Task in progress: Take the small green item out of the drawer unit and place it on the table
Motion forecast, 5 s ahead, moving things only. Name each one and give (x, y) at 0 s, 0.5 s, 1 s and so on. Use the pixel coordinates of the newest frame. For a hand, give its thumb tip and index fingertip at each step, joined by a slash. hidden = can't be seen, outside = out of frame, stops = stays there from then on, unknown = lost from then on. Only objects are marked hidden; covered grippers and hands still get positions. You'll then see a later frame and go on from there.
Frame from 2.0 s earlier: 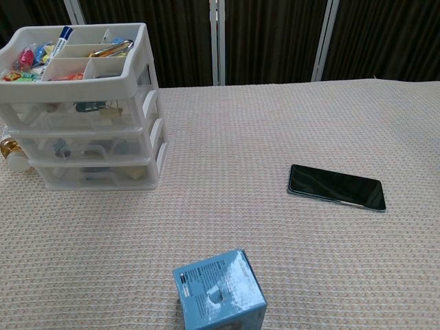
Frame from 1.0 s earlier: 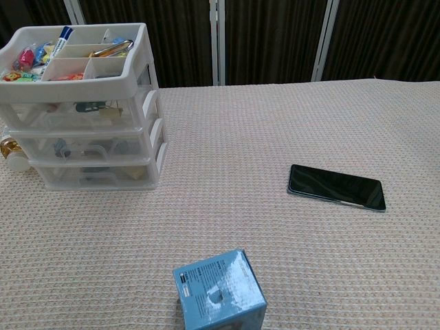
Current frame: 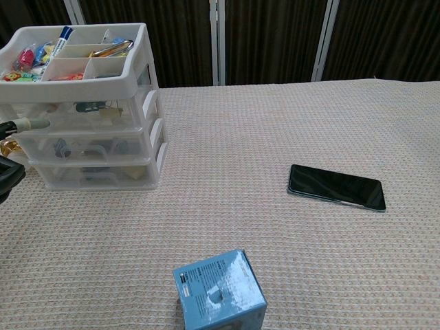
robot hand: (25, 172)/(49, 124) (50, 170)/(72, 124) (69, 169)/(89, 125) (81, 172)/(101, 129) (80, 178)/(109, 137) (68, 184)/(100, 141) (29, 159)/(58, 109) (0, 141)/(21, 92) (0, 151)/(14, 106) (0, 151)/(14, 105) (0, 153)/(19, 108)

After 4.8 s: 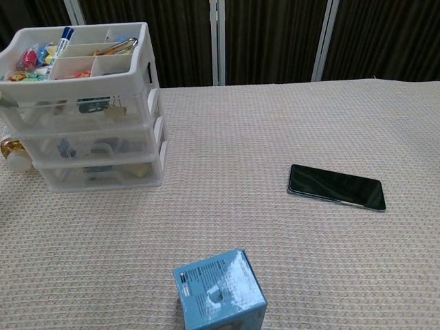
small green toy tank: (93, 103) (93, 107) (85, 120) (78, 130) stops
clear plastic drawer: (80, 109) (79, 113) (73, 126) (67, 136) stops
robot hand: (0, 151)/(19, 106) (0, 155)/(21, 111) outside outside outside outside (0, 58)/(23, 11) (2, 72)/(24, 33) (17, 98)/(47, 68) (35, 126)/(73, 102) (41, 135)/(72, 116)

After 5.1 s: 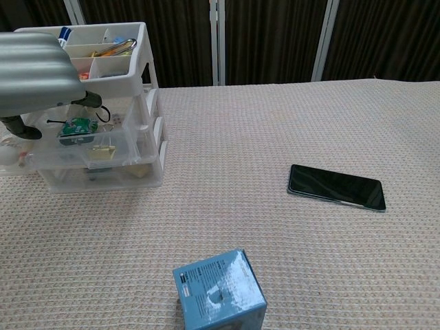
small green toy tank: (78, 131) (78, 131) (73, 131) (71, 125) (68, 100) (14, 75) hidden hidden hidden (2, 238) (2, 238)
robot hand: (41, 135)/(71, 118) (49, 138)/(91, 119) (52, 138)/(83, 122) (50, 132)/(78, 116) (45, 109)/(78, 91) (9, 84)/(16, 62) outside outside outside outside outside

